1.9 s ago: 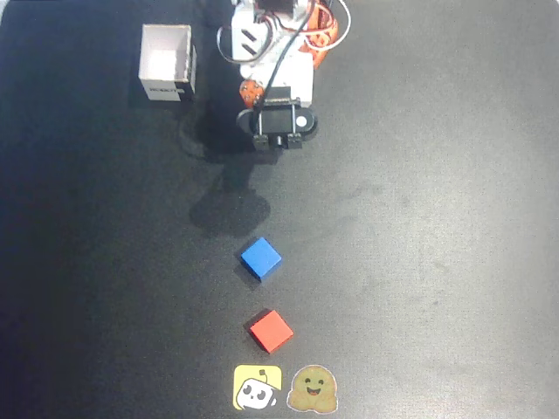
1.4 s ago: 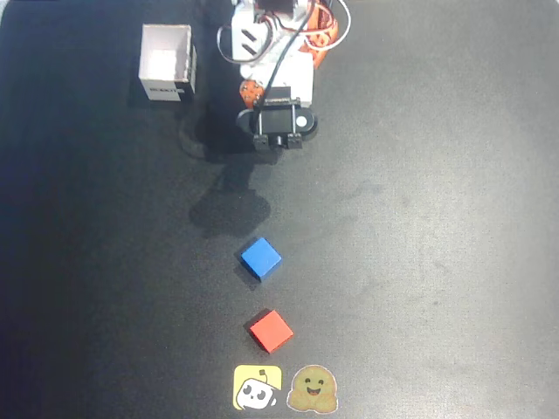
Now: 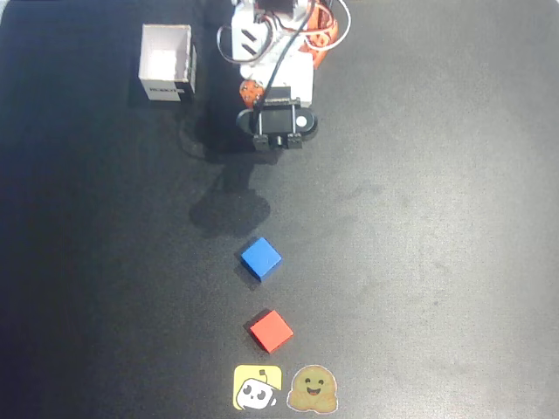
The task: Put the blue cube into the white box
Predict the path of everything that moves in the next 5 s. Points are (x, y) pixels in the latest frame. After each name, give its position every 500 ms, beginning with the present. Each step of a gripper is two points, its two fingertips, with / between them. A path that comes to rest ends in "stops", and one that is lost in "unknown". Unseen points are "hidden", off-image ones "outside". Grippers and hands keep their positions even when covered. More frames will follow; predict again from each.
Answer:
blue cube: (261, 258) (261, 258) (261, 258) (261, 258) (261, 258) (261, 258) (261, 258) (261, 258) (262, 259) (262, 256) (260, 245)
gripper: (279, 144)/(279, 144) (279, 144)/(279, 144) (277, 152)/(277, 152) (250, 189)/(250, 189) (242, 237)/(242, 238) (261, 256)/(257, 259) (268, 258)/(247, 275) (273, 242)/(244, 270) (278, 239)/(247, 271) (278, 238)/(247, 271) (274, 245)/(258, 260)

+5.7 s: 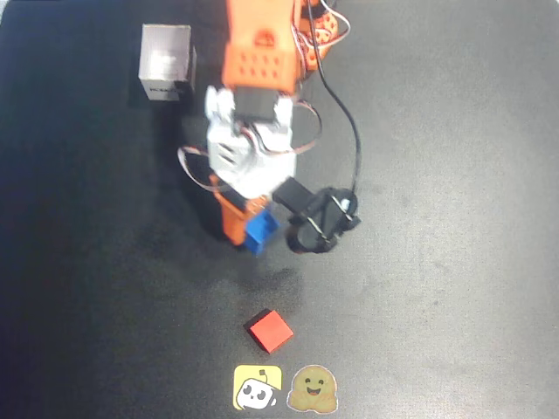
blue cube: (259, 230) (192, 175) hidden (164, 38) (163, 43) (162, 53) (162, 61) (171, 68) stops
gripper: (264, 226)/(246, 239) (206, 186)/(181, 192) (159, 109)/(133, 101) (157, 58)/(138, 42) (179, 58)/(164, 40) (174, 66)/(160, 47) (171, 67)/(156, 46) (169, 70)/(150, 46) (165, 93)/(165, 93) (255, 145)/(255, 145) (280, 156)/(280, 156)

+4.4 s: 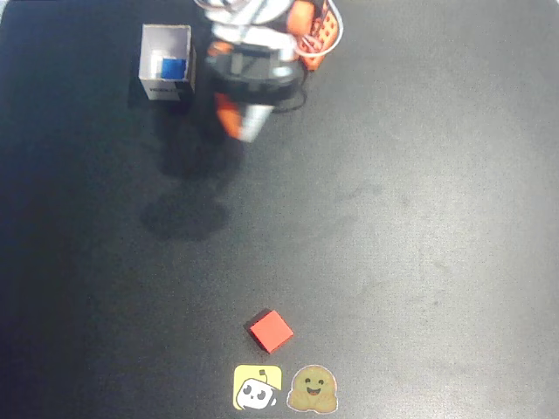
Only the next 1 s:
gripper: (233, 139)/(233, 139) (277, 157)/(277, 157) (284, 143)/(284, 143)

